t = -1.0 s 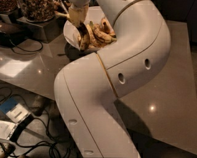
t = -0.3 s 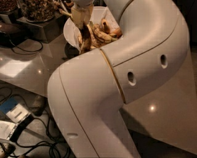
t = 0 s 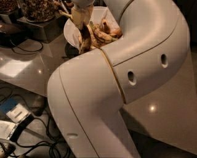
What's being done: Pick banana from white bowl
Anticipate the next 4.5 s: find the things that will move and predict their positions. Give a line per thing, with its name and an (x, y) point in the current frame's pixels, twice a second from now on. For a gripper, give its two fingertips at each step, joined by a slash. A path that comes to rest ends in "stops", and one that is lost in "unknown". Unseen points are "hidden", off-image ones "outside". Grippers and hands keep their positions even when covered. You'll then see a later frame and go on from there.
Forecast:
overripe banana: (83, 31) (85, 31) (87, 31) (89, 31) (92, 31) (95, 34) (95, 33) (93, 40) (90, 42) (89, 43)
robot gripper: (81, 30)/(87, 24) (83, 30)/(89, 25) (86, 29)/(92, 24) (89, 28)/(95, 22) (92, 26)/(98, 21) (96, 30)/(103, 24) (95, 28)/(103, 23) (95, 35)/(102, 30) (92, 37)/(100, 31) (91, 38)/(98, 33)

